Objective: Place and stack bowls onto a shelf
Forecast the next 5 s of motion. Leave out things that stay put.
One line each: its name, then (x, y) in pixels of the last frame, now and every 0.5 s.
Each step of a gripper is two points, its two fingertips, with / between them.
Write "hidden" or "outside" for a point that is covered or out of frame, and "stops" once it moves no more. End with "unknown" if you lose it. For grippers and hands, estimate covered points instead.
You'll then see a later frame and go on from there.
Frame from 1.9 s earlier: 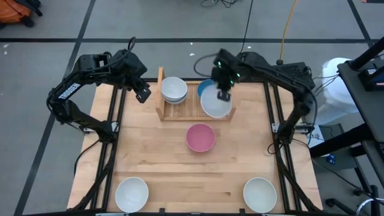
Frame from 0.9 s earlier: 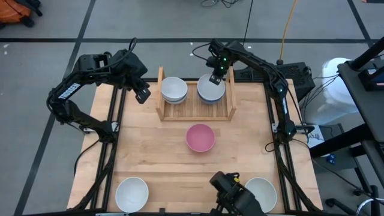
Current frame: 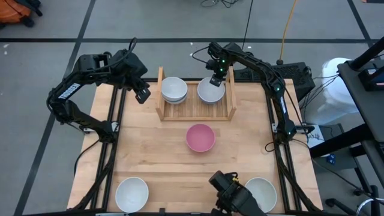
pink bowl: (200, 137) (200, 137) (200, 137) (200, 137) (200, 137) (200, 137) (203, 133) (206, 105) (211, 79) (211, 84) (211, 88)
robot's right gripper: (216, 82)/(217, 80) (215, 78)/(216, 74) (224, 104)/(222, 99) (221, 124)/(218, 120) (214, 137)/(211, 133) (215, 143)/(211, 140) (209, 142)/(209, 141) (206, 114)/(206, 114) (213, 93)/(213, 93) (214, 97)/(214, 97) (213, 101)/(213, 101)

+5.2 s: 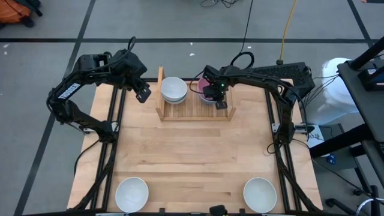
white bowl: (132, 194) (132, 194) (132, 194) (132, 194) (132, 194) (132, 194) (132, 194) (132, 194) (132, 195) (142, 192) (167, 165)
robot's left gripper: (149, 86)/(149, 86) (149, 86)/(149, 86) (148, 87)/(148, 88) (151, 99)/(151, 99) (154, 121)/(155, 122) (149, 136)/(150, 138) (143, 166)/(143, 169) (137, 178)/(137, 181) (136, 177)/(136, 181) (138, 178)/(138, 178) (163, 167)/(163, 167)
robot's right gripper: (213, 100)/(213, 100) (213, 100)/(212, 96) (215, 93)/(214, 88) (220, 82)/(219, 76) (226, 73)/(227, 66) (231, 70)/(232, 64) (235, 69)/(236, 62) (235, 69)/(237, 62) stops

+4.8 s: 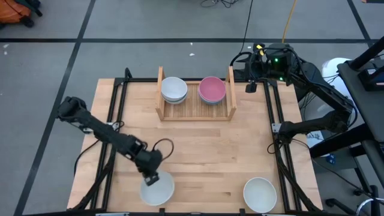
white bowl: (157, 188) (181, 131) (181, 103) (181, 74) (178, 85) (175, 85) stops
robot's left gripper: (151, 178)/(151, 178) (173, 127)/(173, 127) (170, 75)/(170, 75) (172, 69)/(173, 69) (170, 78)/(170, 78) (166, 76)/(166, 76) (167, 76)/(169, 77) (169, 71)/(171, 72) (175, 66)/(175, 66) (175, 73)/(175, 73) (180, 70)/(180, 70)
robot's right gripper: (236, 68)/(237, 61) (243, 67)/(245, 59) stops

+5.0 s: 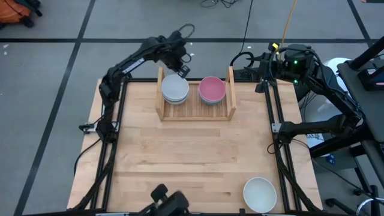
pale green bowl: (260, 195) (260, 195) (260, 195) (260, 195) (260, 195) (260, 195) (260, 195) (257, 190) (244, 164) (231, 137) (220, 114)
robot's left gripper: (180, 70)/(180, 70) (184, 69)/(184, 69) (184, 86)/(184, 86) (182, 99)/(182, 99) (171, 104)/(171, 105) (168, 104)/(168, 104) stops
robot's right gripper: (245, 66)/(247, 59) (255, 78)/(257, 71) (269, 113)/(268, 106) (264, 134)/(263, 129) (266, 156)/(265, 151) (256, 172)/(254, 167) (256, 180)/(255, 175) (255, 183)/(254, 178) (251, 178)/(251, 178) (232, 145)/(232, 145) (223, 97)/(223, 97)

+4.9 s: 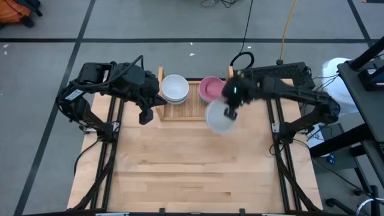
pale green bowl: (220, 116) (219, 106) (217, 95) (216, 88) stops
robot's left gripper: (167, 103)/(167, 104) (167, 96)/(167, 96) (166, 87)/(166, 87) (165, 84)/(166, 84) (166, 84)/(166, 85) (166, 85)/(166, 85) (165, 84)/(165, 84) (156, 76)/(156, 77) (121, 69)/(121, 69) (88, 71)/(88, 71) (75, 75)/(75, 76)
robot's right gripper: (224, 105)/(224, 105) (217, 78)/(217, 78) (218, 76)/(218, 76) (219, 78)/(219, 78) (218, 79)/(219, 77) (219, 72)/(221, 65) (218, 63)/(218, 62) (230, 58)/(230, 58) (253, 53)/(253, 53) (277, 50)/(277, 50) (290, 56)/(290, 56)

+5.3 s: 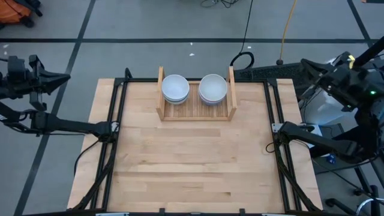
robot's left gripper: (75, 76)/(75, 76) (74, 80)/(74, 80) (58, 88)/(58, 89) (48, 104)/(48, 105) (48, 125)/(48, 125) (49, 135)/(50, 135) (57, 140)/(58, 140) (80, 130)/(80, 130) (103, 114)/(103, 115) (125, 103)/(125, 103) (133, 99)/(133, 99)
robot's right gripper: (298, 57)/(298, 57) (299, 70)/(299, 70) (314, 80)/(314, 80) (301, 87)/(301, 87) (291, 87)/(291, 87) (281, 91)/(281, 91) (279, 90)/(279, 90) (275, 89)/(275, 89) (259, 90)/(259, 90) (255, 93)/(255, 93) (252, 95)/(252, 95)

